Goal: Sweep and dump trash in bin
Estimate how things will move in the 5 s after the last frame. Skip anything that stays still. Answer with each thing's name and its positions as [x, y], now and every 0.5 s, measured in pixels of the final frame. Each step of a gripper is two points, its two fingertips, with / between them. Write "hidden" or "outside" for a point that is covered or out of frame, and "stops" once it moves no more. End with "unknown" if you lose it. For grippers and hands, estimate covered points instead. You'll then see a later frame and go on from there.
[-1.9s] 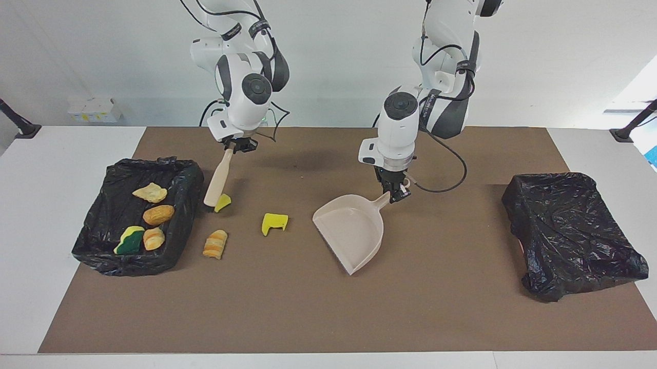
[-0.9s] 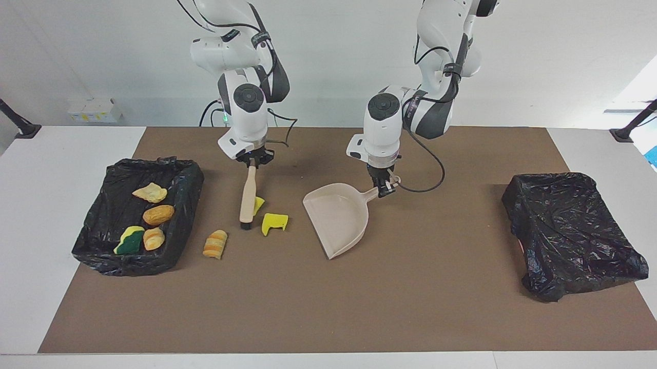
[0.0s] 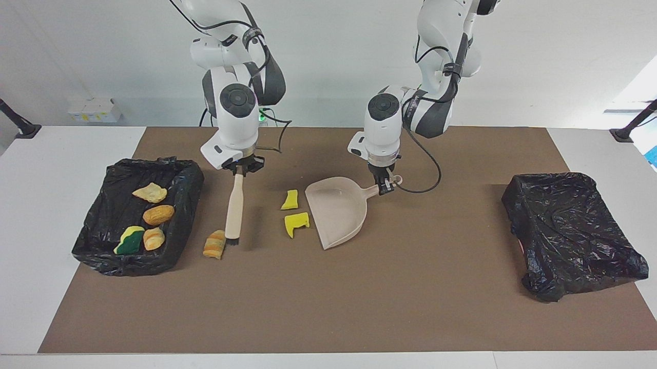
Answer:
beige hand brush: [235, 207] [216, 216] [237, 214] [265, 205] [258, 206] [258, 208] [298, 199] [318, 186] [300, 181] [309, 175] [339, 165]
pale pink dustpan: [340, 209] [338, 203] [338, 201] [338, 201] [338, 201] [338, 201] [339, 202] [341, 203] [354, 207] [390, 204] [476, 197]
small yellow sponge piece: [291, 200] [291, 200] [291, 200] [291, 200] [291, 200] [291, 200] [307, 189] [333, 185] [345, 189] [379, 185] [458, 178]
larger notched yellow sponge piece: [296, 222] [296, 222] [296, 222] [301, 221] [306, 219] [306, 219] [326, 209] [349, 195] [362, 200] [399, 197] [484, 189]
striped bread piece: [215, 244] [216, 245] [245, 239] [278, 230] [288, 225] [287, 225] [311, 216] [349, 215] [360, 221] [398, 220] [487, 211]
robot's left gripper: [378, 187]/[382, 194] [376, 183]/[379, 190] [377, 182]/[380, 189] [377, 181]/[380, 188] [377, 181]/[380, 188] [377, 181]/[380, 188] [377, 181]/[381, 188] [379, 183]/[382, 190] [394, 189]/[398, 197] [440, 185]/[444, 193] [530, 175]/[537, 182]
robot's right gripper: [232, 174]/[241, 175] [204, 190]/[212, 191] [232, 185]/[240, 185] [263, 175]/[270, 174] [234, 179]/[242, 178] [271, 177]/[278, 176] [315, 164]/[322, 162] [308, 159]/[315, 158] [289, 152]/[296, 150] [298, 147]/[306, 146] [336, 138]/[343, 137]

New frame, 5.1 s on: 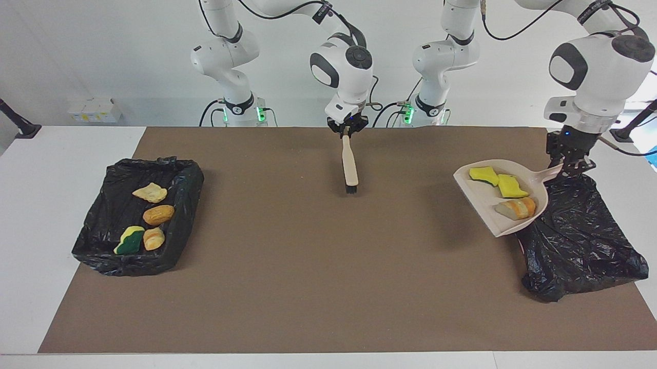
pale pink dustpan: [504, 195] [563, 188] [597, 194] [626, 197] [632, 189] [630, 184] [611, 186] [519, 210] [487, 217] [417, 239] [367, 252]
small yellow sponge piece: [483, 175] [539, 169] [559, 177] [576, 185] [573, 194] stops
larger notched yellow sponge piece: [511, 187] [570, 180] [589, 188] [606, 196] [605, 198] [595, 215] stops
striped bread piece: [515, 208] [574, 202] [566, 221] [557, 238] [552, 240] stops
robot's left gripper: [554, 170]/[562, 177] [627, 159]/[636, 167] outside outside outside outside [637, 149]/[645, 159] [554, 169]/[563, 177] [463, 184]/[473, 188] [398, 204]/[409, 206] [363, 204]/[373, 205]
robot's right gripper: [341, 138]/[348, 137] [343, 140]/[351, 140] [329, 134]/[355, 135] [304, 141]/[334, 137] [256, 157]/[288, 151] [200, 164]/[236, 158] [171, 158]/[208, 155] [151, 144]/[190, 143] [146, 144]/[184, 144] [139, 136]/[177, 139] [144, 136]/[180, 139]

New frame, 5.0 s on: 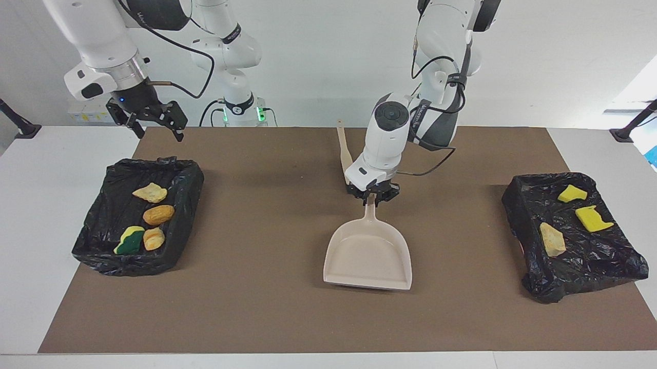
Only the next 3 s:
pale pink dustpan: [368, 252] [346, 253] stops
robot's left gripper: [363, 204]/[373, 205] [344, 209]/[353, 210] [342, 211]/[360, 212] [372, 206]/[403, 206] [433, 180]/[467, 182] [483, 145]/[520, 149] [500, 128]/[538, 132]

